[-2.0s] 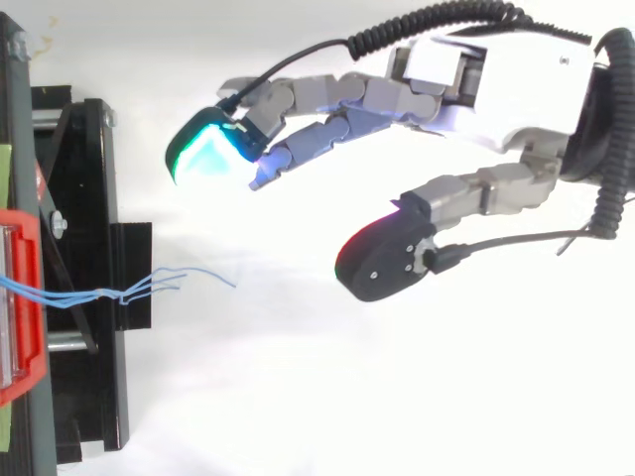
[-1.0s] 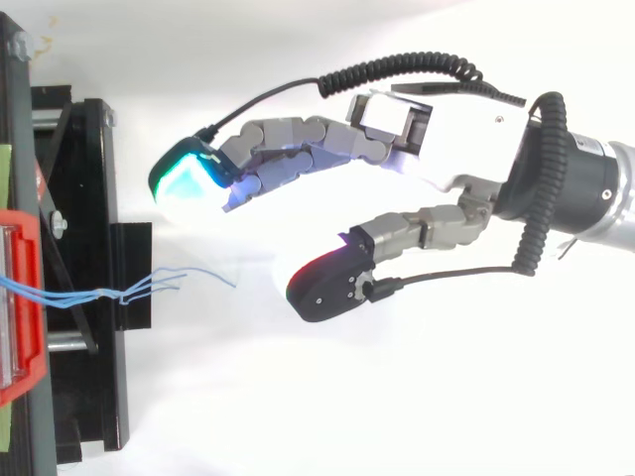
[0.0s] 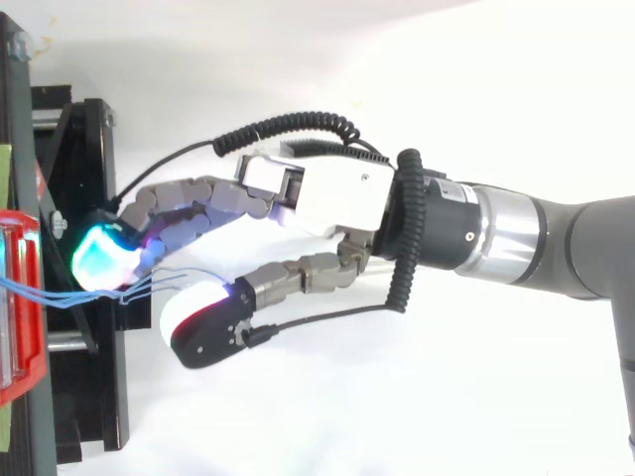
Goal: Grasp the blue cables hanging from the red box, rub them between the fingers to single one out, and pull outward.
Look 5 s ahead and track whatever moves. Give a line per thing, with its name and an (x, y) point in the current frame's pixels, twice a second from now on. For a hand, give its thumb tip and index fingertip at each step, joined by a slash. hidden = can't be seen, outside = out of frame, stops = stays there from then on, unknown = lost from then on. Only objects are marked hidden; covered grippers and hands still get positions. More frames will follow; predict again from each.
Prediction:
blue cable bundle: (105, 294) (103, 354) (93, 394) (88, 404) (85, 352) (90, 337) (94, 336) (97, 339) (113, 336) (124, 352) (164, 351)
robot hand with tactile fingertips: (172, 341)/(93, 282) (171, 411)/(93, 354) (166, 454)/(83, 402) (161, 453)/(78, 414) (174, 387)/(91, 348) (181, 356)/(93, 313) (174, 344)/(87, 306) (159, 350)/(75, 322) (175, 352)/(102, 327) (178, 383)/(97, 359) (229, 403)/(148, 361)

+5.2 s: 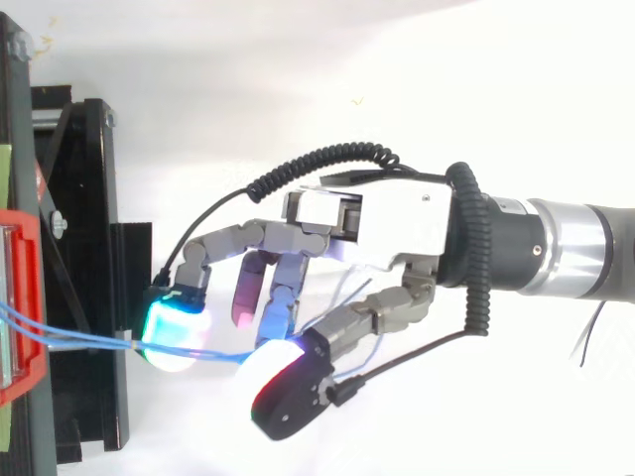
blue cable bundle: (180, 351) (171, 357) (162, 363) (156, 361) (155, 345) (153, 329) (151, 322) (157, 310) (150, 308) (158, 314) (156, 314)
robot hand with tactile fingertips: (250, 412)/(169, 362) (210, 432)/(155, 382) (170, 453)/(141, 402) (145, 453)/(134, 406) (144, 422)/(138, 385) (143, 392)/(142, 363) (137, 378)/(147, 353) (143, 380)/(143, 342) (128, 356)/(144, 336) (144, 386)/(140, 341) (138, 382)/(141, 340)

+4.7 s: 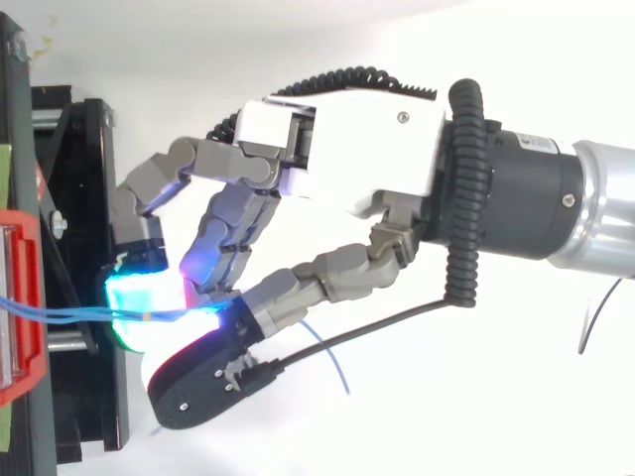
blue cable bundle: (161, 316) (153, 312) (146, 334) (152, 332) (151, 313) (160, 306) (163, 301) (153, 292) (147, 292) (149, 278) (139, 279)
robot hand with tactile fingertips: (150, 398)/(139, 343) (130, 371)/(142, 338) (160, 408)/(147, 350) (172, 410)/(157, 350) (155, 380)/(160, 346) (184, 373)/(189, 338) (199, 349)/(208, 327) (175, 311)/(199, 308) (170, 321)/(188, 298) (163, 322)/(177, 289) (147, 301)/(175, 287)

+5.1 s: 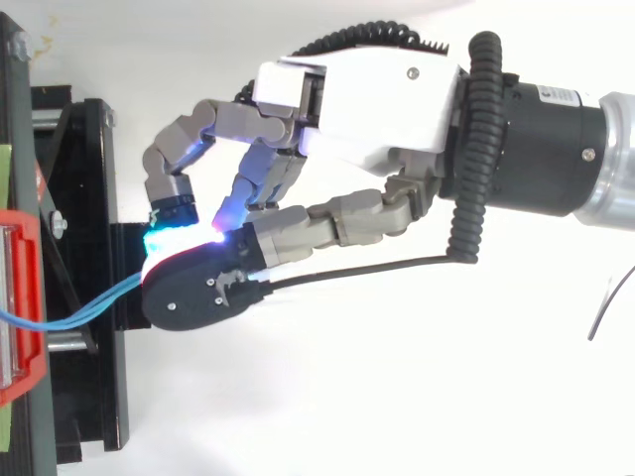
blue cable bundle: (137, 281) (150, 292) (146, 282) (134, 282) (139, 296) (159, 316) (163, 330) (164, 336) (168, 330) (173, 321) (166, 317)
robot hand with tactile fingertips: (144, 297)/(175, 287) (173, 341)/(174, 291) (163, 328)/(172, 291) (139, 299)/(165, 288) (143, 304)/(170, 297) (172, 338)/(188, 315) (186, 376)/(189, 332) (197, 395)/(193, 349) (213, 396)/(208, 350) (184, 360)/(205, 337) (179, 362)/(199, 325)

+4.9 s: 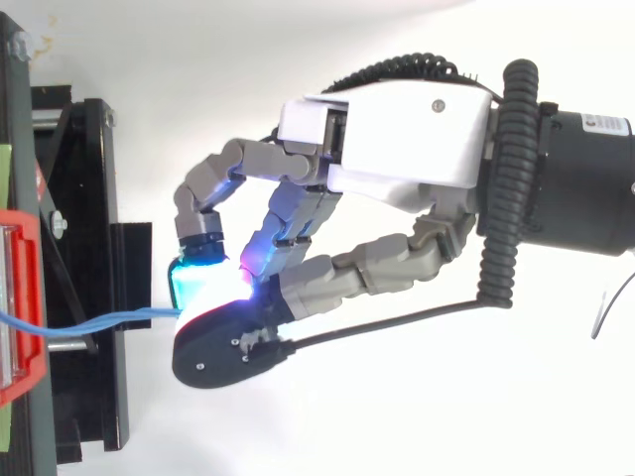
blue cable bundle: (164, 312) (178, 335) (189, 326) (183, 325) (172, 332) (168, 329) (161, 326) (156, 320) (162, 313) (168, 312) (170, 313)
robot hand with tactile fingertips: (175, 354)/(201, 323) (197, 395)/(190, 333) (193, 368)/(204, 332) (180, 343)/(204, 336) (175, 365)/(196, 338) (181, 382)/(193, 338) (188, 395)/(182, 335) (161, 365)/(171, 324) (147, 344)/(169, 321) (148, 352)/(171, 323) (158, 374)/(174, 327)

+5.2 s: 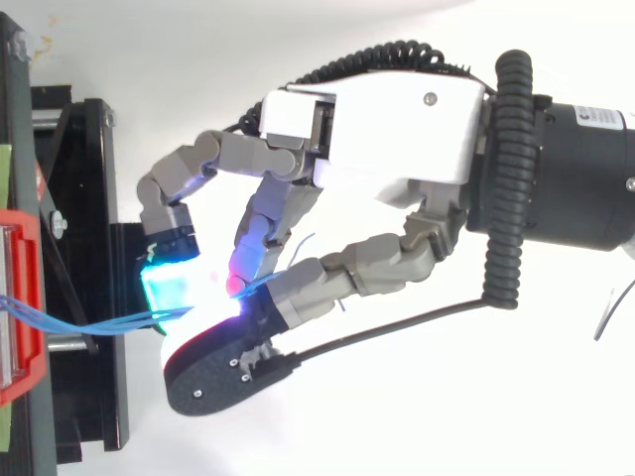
blue cable bundle: (168, 313) (162, 304) (167, 304) (165, 308) (161, 314) (155, 308) (158, 328) (153, 322) (169, 318) (177, 303) (176, 285)
robot hand with tactile fingertips: (166, 383)/(176, 328) (146, 358)/(164, 325) (145, 362)/(162, 325) (152, 368)/(167, 326) (162, 382)/(175, 328) (142, 354)/(176, 328) (179, 398)/(175, 332) (172, 395)/(171, 335) (173, 364)/(190, 330) (220, 339)/(231, 306) (238, 314)/(242, 281)

